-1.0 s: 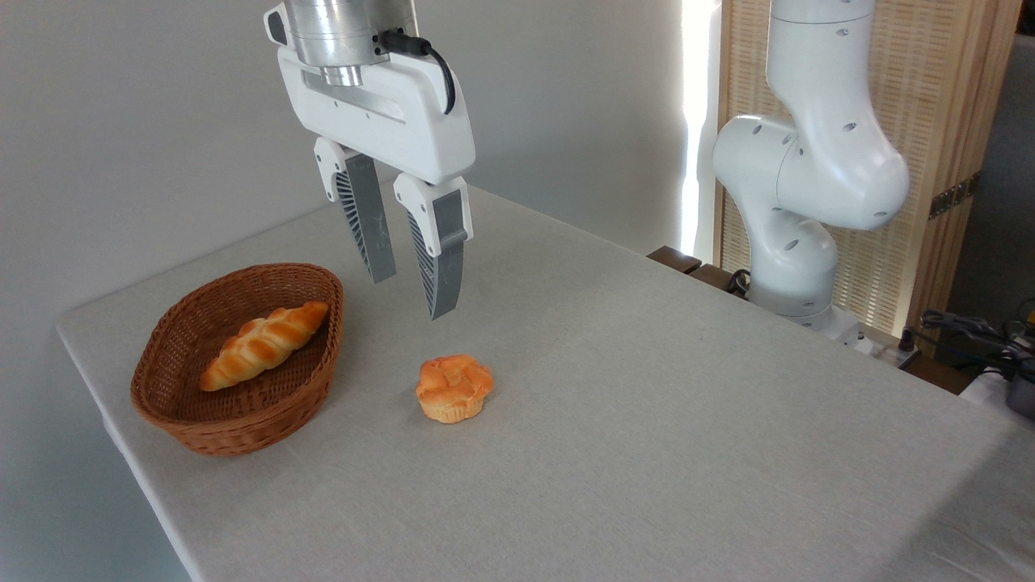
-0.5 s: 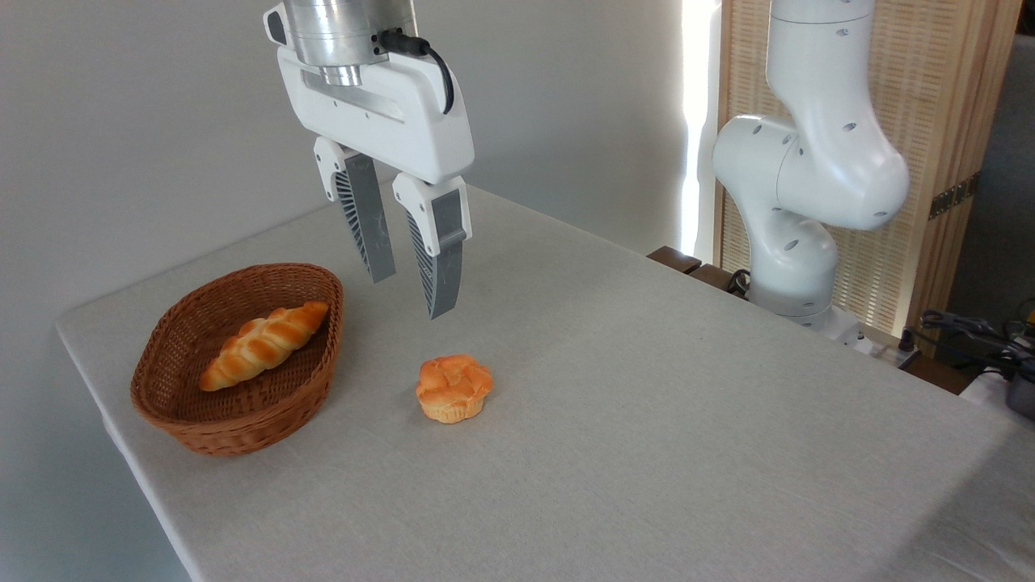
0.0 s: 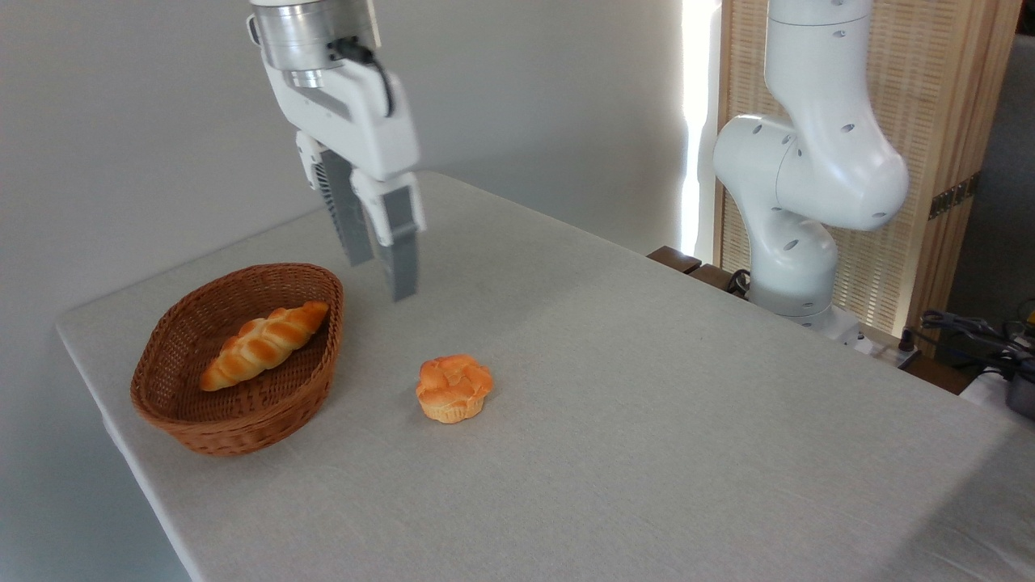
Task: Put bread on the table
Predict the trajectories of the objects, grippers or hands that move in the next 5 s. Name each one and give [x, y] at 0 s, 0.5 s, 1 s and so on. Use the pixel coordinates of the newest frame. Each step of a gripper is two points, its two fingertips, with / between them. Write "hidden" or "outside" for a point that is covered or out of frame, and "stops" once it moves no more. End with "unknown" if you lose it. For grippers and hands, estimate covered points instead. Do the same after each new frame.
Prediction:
golden croissant bread: [264, 344] [264, 344] [264, 344] [264, 344] [264, 347] [264, 346] [260, 339] [245, 325] [319, 303] [405, 301] [448, 311]
robot gripper: [361, 262]/[404, 296] [273, 239]/[302, 280] [248, 268]/[262, 311] [262, 298]/[270, 340] [270, 317]/[278, 358] [273, 328]/[278, 355] [269, 321]/[273, 343] [254, 303]/[257, 324] [322, 281]/[327, 301] [408, 281]/[409, 300] [455, 292]/[450, 313]

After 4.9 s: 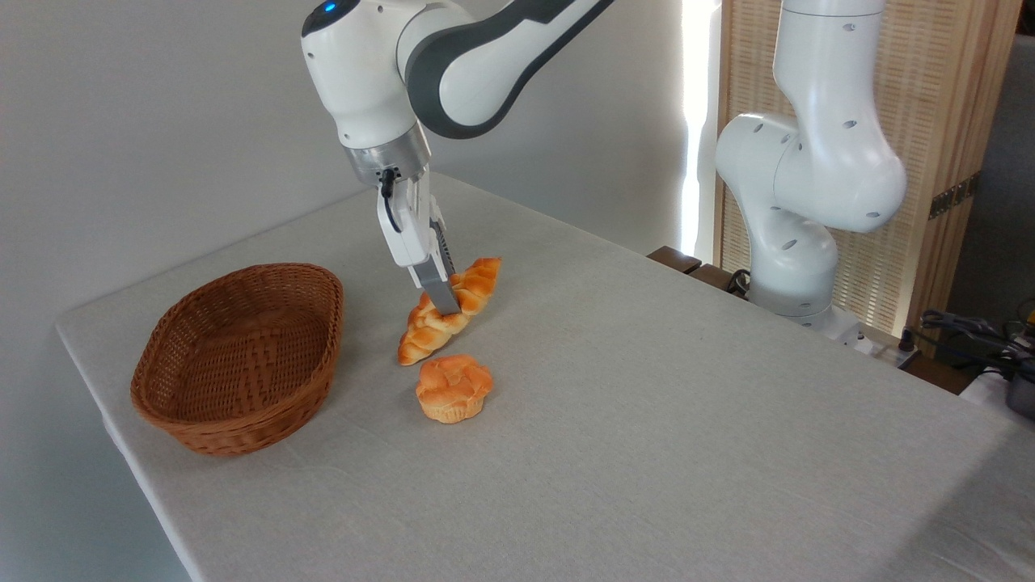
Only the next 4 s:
golden croissant bread: [448, 310] [449, 312] [455, 322] stops
robot gripper: [454, 293]/[450, 312] [456, 290]/[452, 317] [452, 282]/[448, 319] [406, 255]/[410, 297] [364, 229]/[393, 271] [373, 240]/[417, 283] [380, 247]/[432, 290] [389, 252]/[441, 291] [397, 256]/[447, 293]

